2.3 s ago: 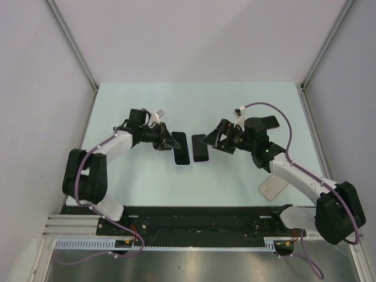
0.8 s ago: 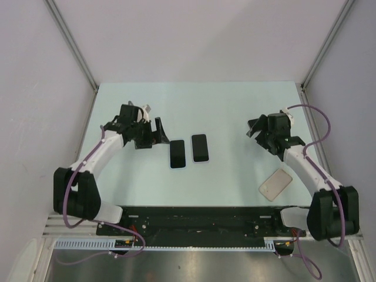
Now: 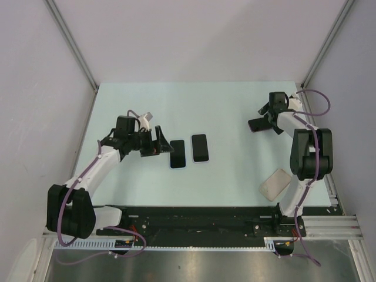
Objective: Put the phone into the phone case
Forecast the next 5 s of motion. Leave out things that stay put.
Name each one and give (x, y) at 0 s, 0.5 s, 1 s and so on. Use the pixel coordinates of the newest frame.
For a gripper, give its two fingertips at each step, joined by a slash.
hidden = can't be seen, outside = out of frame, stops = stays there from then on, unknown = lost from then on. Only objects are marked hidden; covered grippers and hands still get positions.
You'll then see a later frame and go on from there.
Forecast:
black phone with purple edge: (263, 123) (263, 123) (263, 123) (262, 125) (249, 139) (240, 147) stops
robot's left gripper: (160, 153)/(172, 149) (159, 153)/(172, 149) (160, 156)/(173, 152) (161, 156)/(173, 152) (162, 156)/(174, 152) (164, 155)/(175, 152) (167, 156)/(178, 153) (167, 156)/(179, 154) (168, 156)/(179, 154) (170, 160)/(182, 159) (170, 160)/(182, 159)
robot's right gripper: (266, 115)/(278, 128) (261, 102)/(276, 111) (268, 110)/(277, 114) (269, 114)/(276, 117) (257, 140)/(265, 141) (240, 136)/(256, 136) (248, 136)/(265, 138) (275, 153)/(284, 163) (262, 150)/(274, 152) (266, 164)/(277, 154) (267, 184)/(274, 171)

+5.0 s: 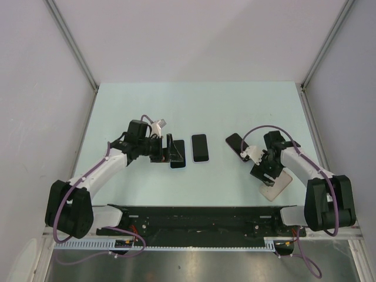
pale pink phone case: (276, 184) (274, 183) (271, 183) (253, 181) (237, 171) (229, 164) (225, 166) stops
robot's left gripper: (170, 160)/(182, 159) (169, 161)/(182, 160) (169, 160)/(181, 159) (167, 159)/(180, 159) (165, 158)/(179, 157) (164, 158)/(179, 157) (164, 158)/(178, 157) stops
robot's right gripper: (267, 184)/(274, 171) (265, 181)/(270, 169) (264, 176)/(264, 176) (252, 169)/(252, 169) (238, 160)/(238, 160) (231, 155)/(231, 155) (229, 160)/(229, 160) (234, 161)/(237, 160) (232, 143)/(251, 140) (243, 142)/(260, 137) (234, 147)/(250, 139)

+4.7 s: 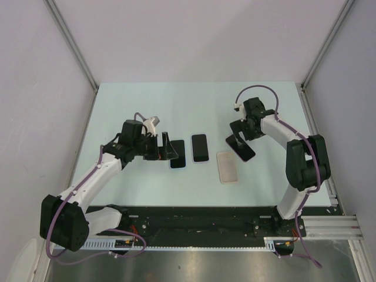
black phone with purple edge: (240, 147) (240, 147) (242, 147) (251, 144) (253, 146) (243, 153) (232, 162) (228, 167) stops
robot's right gripper: (240, 144)/(256, 137) (233, 149)/(248, 140) (233, 150)/(247, 142) (245, 143)/(257, 141) (246, 143)/(260, 144) (239, 149)/(253, 150) (222, 164)/(236, 164) (221, 165)/(236, 166) (218, 164)/(237, 164) (219, 157)/(238, 158) (229, 157)/(242, 158)

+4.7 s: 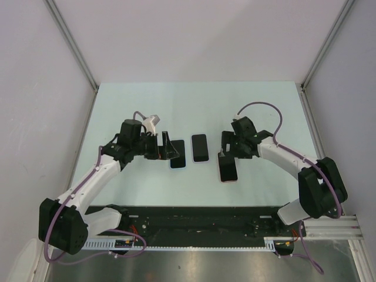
black phone with purple edge: (227, 167) (227, 167) (222, 171) stops
pale pink phone case: (227, 167) (227, 167) (222, 171) stops
robot's left gripper: (164, 154)/(178, 154) (172, 157)/(186, 157) (182, 168)/(194, 168) (193, 174)/(204, 174) (203, 176)/(213, 176) (208, 176)/(217, 176) (212, 178)/(219, 179) (213, 178)/(218, 179) stops
robot's right gripper: (222, 155)/(238, 157) (225, 160)/(237, 161) (217, 167)/(227, 165) (226, 174)/(238, 175) (230, 175)/(238, 177) (230, 177)/(231, 178) (228, 178)/(229, 178) (232, 172)/(238, 174) (225, 177)/(232, 179) (223, 175)/(229, 179) (221, 175)/(225, 179)

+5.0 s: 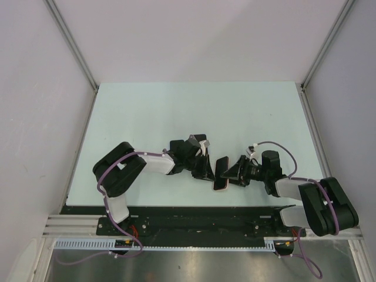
black phone with purple edge: (221, 173) (223, 175) (225, 175) (219, 161) (211, 152) (210, 157) (209, 162) (208, 164) (208, 161) (206, 157) (204, 155)
pale pink phone case: (221, 173) (223, 175) (225, 175) (219, 161) (211, 152) (210, 157) (209, 162) (208, 164) (208, 161) (206, 157) (204, 155)
robot's left gripper: (214, 180)/(216, 179) (218, 179)/(220, 179) (218, 181)/(221, 180) (201, 156)/(210, 156) (206, 156)/(211, 156) (209, 158)/(209, 158) (207, 165)/(207, 165) (207, 168)/(208, 168) (207, 164)/(207, 164) (205, 159)/(205, 159) (203, 158)/(203, 158)
robot's right gripper: (221, 175)/(224, 179) (225, 180)/(226, 181) (228, 180)/(228, 180) (223, 165)/(223, 165) (215, 160)/(215, 160) (213, 164)/(214, 164) (217, 152)/(218, 153) (214, 150)/(214, 150) (212, 154)/(214, 154) (212, 164)/(212, 164) (207, 167)/(208, 167)

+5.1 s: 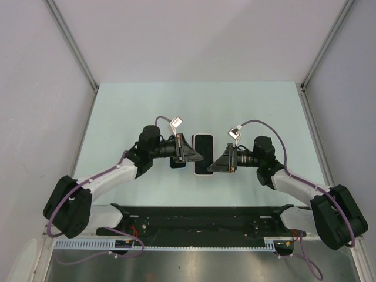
black phone with purple edge: (203, 155) (201, 153) (200, 156) (202, 154) (211, 144) (221, 140) (225, 145) (228, 145) stops
pale pink phone case: (203, 155) (201, 153) (200, 156) (202, 154) (211, 144) (221, 140) (225, 145) (228, 145) stops
robot's left gripper: (202, 157)/(203, 157) (199, 155)/(200, 155) (199, 157)/(199, 157) (198, 160)/(198, 160) (187, 157)/(197, 158) (163, 145)/(179, 149) (160, 146)/(177, 149) (159, 145)/(176, 149) (157, 143)/(174, 147) (155, 138)/(172, 142) (153, 135)/(170, 140)
robot's right gripper: (208, 169)/(208, 169) (208, 168)/(208, 168) (206, 164)/(208, 165) (204, 158)/(204, 158) (215, 141)/(215, 141) (229, 145)/(229, 145) (230, 145)/(231, 145) (233, 144)/(236, 145) (233, 142)/(240, 143) (215, 142)/(232, 142) (224, 142)/(240, 143)

